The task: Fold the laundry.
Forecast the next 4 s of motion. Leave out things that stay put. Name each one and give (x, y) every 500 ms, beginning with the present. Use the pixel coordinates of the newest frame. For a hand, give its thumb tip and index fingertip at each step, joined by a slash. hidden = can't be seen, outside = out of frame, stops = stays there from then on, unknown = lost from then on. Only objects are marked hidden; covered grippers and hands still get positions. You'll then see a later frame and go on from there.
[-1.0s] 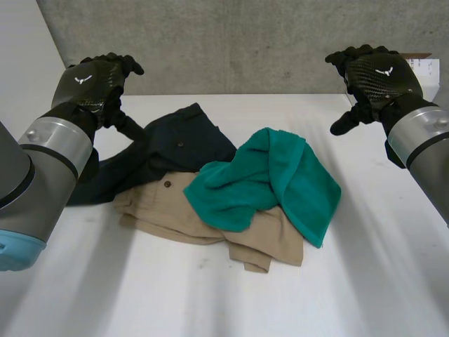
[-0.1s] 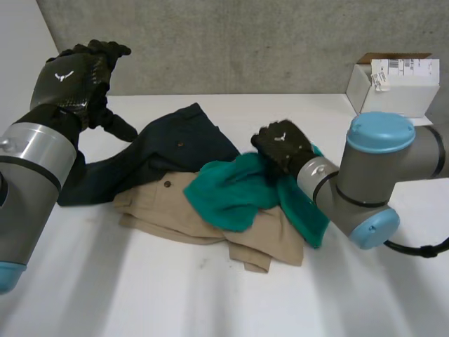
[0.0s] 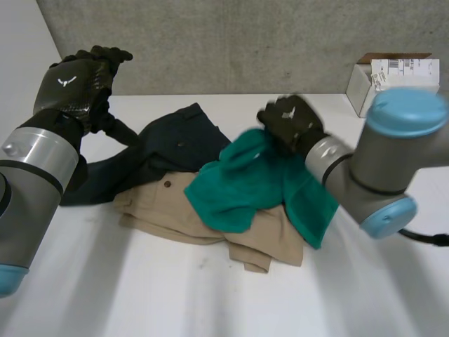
green towel: (262, 183) (380, 161) (415, 181) (404, 182) (378, 188) (330, 203) (282, 218) (275, 161) (247, 174)
tan trousers: (217, 213) (217, 213) (204, 202) (135, 147) (92, 115) (90, 116) stops
dark trousers: (159, 154) (159, 154) (154, 151) (129, 131) (114, 119) (114, 119) (114, 119) (114, 119) hidden
left robot hand: (137, 142)/(131, 57) (196, 205)/(209, 134) (216, 236)/(245, 185) (157, 176)/(172, 117) (140, 156)/(151, 94) (186, 195)/(210, 141) (232, 234)/(269, 187) (202, 126)/(219, 88) (161, 140)/(170, 102)
right robot hand: (274, 143)/(260, 117) (431, 106)/(413, 76) (436, 134)/(421, 103) (401, 146)/(384, 117) (377, 165)/(357, 133) (368, 195)/(344, 154) (359, 225)/(331, 174) (344, 133)/(327, 103) (300, 131)/(288, 102)

